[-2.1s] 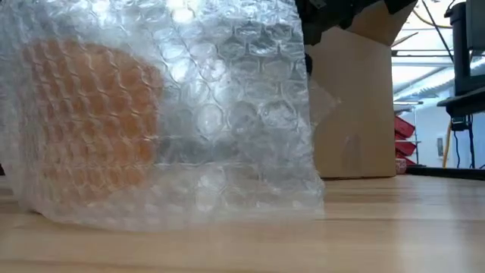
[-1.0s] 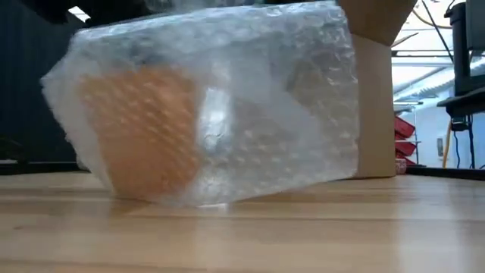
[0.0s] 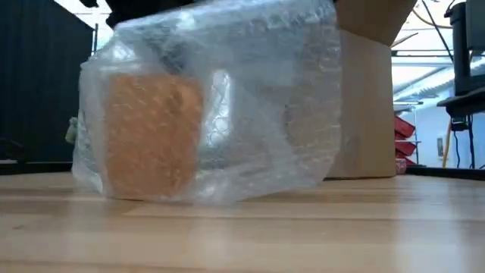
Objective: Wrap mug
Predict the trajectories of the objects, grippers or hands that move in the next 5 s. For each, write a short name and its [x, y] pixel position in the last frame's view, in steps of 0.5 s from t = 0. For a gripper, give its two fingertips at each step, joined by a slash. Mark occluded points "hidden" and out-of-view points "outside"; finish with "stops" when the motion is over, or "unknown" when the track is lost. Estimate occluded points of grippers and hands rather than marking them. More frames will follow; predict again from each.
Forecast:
clear bubble wrap sheet: [211, 101] [206, 99] [202, 104] [199, 112] [196, 118] [192, 118] [189, 119] [187, 119] [187, 119] [185, 119] [182, 120]
left gripper: [171, 68]/[183, 66] [174, 33]/[188, 25] [163, 34]/[179, 19] [150, 42]/[166, 21] [140, 47]/[156, 22] [148, 35]/[159, 19] [157, 22]/[162, 15] [174, 27]/[190, 20] [159, 49]/[195, 40] [134, 64]/[169, 59] [129, 77]/[155, 72]
right gripper: [216, 49]/[231, 49] [210, 27]/[225, 27] [206, 33]/[221, 34] [203, 46]/[218, 49] [199, 58]/[214, 62] [190, 62]/[204, 68] [182, 66]/[194, 74] [178, 68]/[189, 76] [178, 68]/[189, 76] [177, 70]/[189, 77] [175, 73]/[187, 80]

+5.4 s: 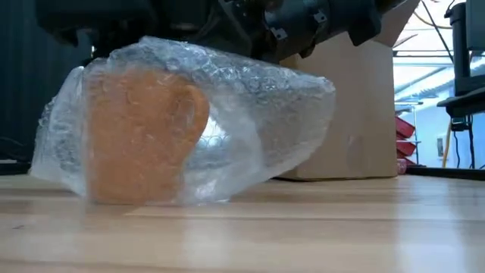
orange mug: [142, 136] [141, 133] [147, 131] [152, 132] [154, 132] [148, 132] [140, 133] [133, 133] [127, 134] [125, 134] [123, 134]
clear bubble wrap sheet: [180, 121] [190, 109] [196, 105] [206, 106] [209, 106] [204, 108] [196, 111] [189, 114] [185, 115] [182, 113] [179, 111]
left gripper: [125, 87]/[144, 83] [134, 78]/[150, 74] [142, 76]/[158, 72] [150, 77]/[164, 73] [153, 77]/[166, 74] [147, 77]/[161, 74] [140, 77]/[155, 74] [133, 77]/[148, 74] [120, 55]/[136, 48] [129, 28]/[142, 21] [134, 31]/[148, 23]
right gripper: [173, 76]/[186, 82] [218, 60]/[246, 64] [291, 81]/[318, 85] [328, 87]/[347, 137] [258, 42]/[279, 57] [230, 43]/[252, 48] [219, 60]/[240, 66] [208, 76]/[227, 83] [199, 76]/[218, 83] [196, 75]/[215, 83] [193, 67]/[213, 74]

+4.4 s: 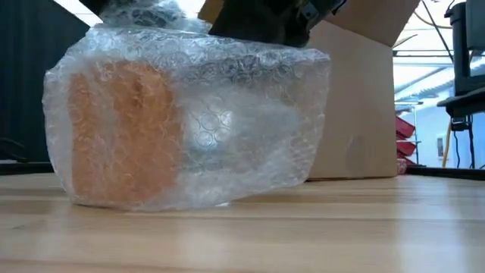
orange mug: [126, 134] [124, 134] [121, 132] [124, 132] [142, 125] [138, 130] [148, 126] [201, 133] [225, 134] [228, 134] [217, 130]
clear bubble wrap sheet: [183, 113] [180, 112] [174, 109] [177, 110] [199, 128] [182, 149] [197, 144] [262, 117] [293, 108] [300, 102] [263, 128]
left gripper: [125, 30]/[139, 23] [137, 27]/[151, 19] [121, 49]/[136, 38] [111, 56]/[130, 45] [137, 45]/[154, 35] [120, 62]/[126, 54] [102, 140]/[117, 118] [155, 180]/[171, 155] [173, 181]/[185, 163] [171, 166]/[183, 150] [166, 76]/[184, 54]
right gripper: [197, 76]/[216, 83] [194, 71]/[213, 78] [190, 53]/[212, 57] [186, 64]/[206, 68] [198, 96]/[212, 99] [197, 127]/[211, 130] [197, 114]/[211, 118] [219, 92]/[234, 94] [233, 66]/[248, 66] [235, 46]/[250, 46] [232, 60]/[247, 60]

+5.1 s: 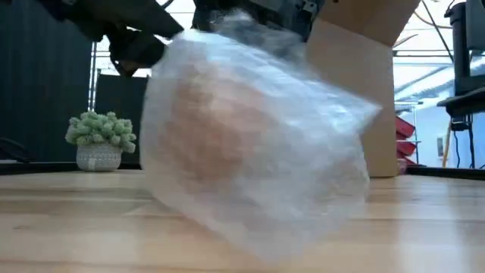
orange mug: [214, 129] [208, 131] [208, 131] [214, 129] [205, 131] [209, 133] [215, 136] [229, 138] stops
clear bubble wrap sheet: [254, 135] [251, 133] [252, 133] [259, 138] [258, 134] [260, 118] [265, 115] [279, 117] [277, 113] [278, 111] [284, 109]
left gripper: [165, 55]/[184, 31] [170, 40]/[179, 14] [180, 67]/[199, 39] [186, 76]/[210, 42] [170, 76]/[195, 45] [167, 80]/[184, 58] [169, 84]/[182, 68] [174, 88]/[191, 65] [174, 93]/[188, 68] [175, 95]/[187, 69] [175, 90]/[187, 68]
right gripper: [231, 64]/[246, 64] [231, 64]/[246, 64] [231, 64]/[246, 64] [235, 66]/[250, 66] [229, 52]/[247, 52] [215, 75]/[231, 75] [211, 92]/[226, 92] [216, 86]/[232, 86] [216, 44]/[237, 44] [201, 62]/[221, 58] [209, 76]/[224, 76]

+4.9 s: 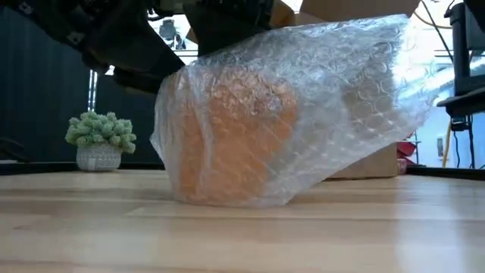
orange mug: [229, 136] [229, 136] [235, 136] [239, 136] [242, 136] [242, 136] [236, 136] [231, 136] [231, 132] [232, 133] [236, 134]
clear bubble wrap sheet: [284, 108] [284, 109] [294, 109] [298, 110] [299, 113] [300, 115] [294, 117] [293, 114] [303, 96] [301, 100] [288, 113]
left gripper: [176, 94]/[189, 68] [171, 76]/[179, 69] [179, 86]/[191, 66] [182, 91]/[196, 65] [183, 92]/[197, 66] [184, 92]/[199, 67] [177, 92]/[193, 65] [172, 91]/[188, 63] [168, 93]/[181, 57] [170, 92]/[183, 59] [172, 90]/[187, 67]
right gripper: [208, 76]/[224, 76] [210, 76]/[225, 76] [217, 73]/[232, 73] [230, 44]/[245, 43] [241, 13]/[257, 11] [234, 49]/[255, 49] [229, 80]/[247, 80] [228, 82]/[244, 82] [230, 45]/[249, 45] [227, 50]/[246, 50] [226, 76]/[245, 76]

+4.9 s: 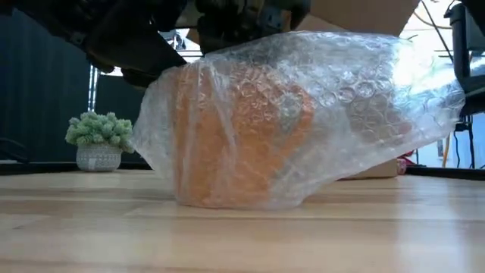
orange mug: [236, 136] [232, 127] [219, 123] [207, 131] [212, 138] [190, 133] [146, 128] [137, 127] [145, 125] [171, 120] [177, 118]
clear bubble wrap sheet: [292, 117] [275, 98] [252, 85] [224, 86] [227, 91] [232, 91] [189, 116] [179, 123] [184, 123] [234, 111] [248, 108]
left gripper: [176, 88]/[190, 65] [157, 99]/[172, 72] [126, 98]/[141, 70] [69, 83]/[86, 56] [20, 88]/[39, 62] [15, 74]/[31, 50] outside outside outside outside outside
right gripper: [224, 83]/[242, 83] [238, 48]/[257, 45] [243, 28]/[264, 24] [245, 38]/[268, 34] [259, 67]/[282, 63] [246, 88]/[269, 87] [233, 118]/[253, 124] [218, 73]/[239, 73] [218, 71]/[241, 73] [247, 76]/[270, 77] [254, 76]/[277, 76]

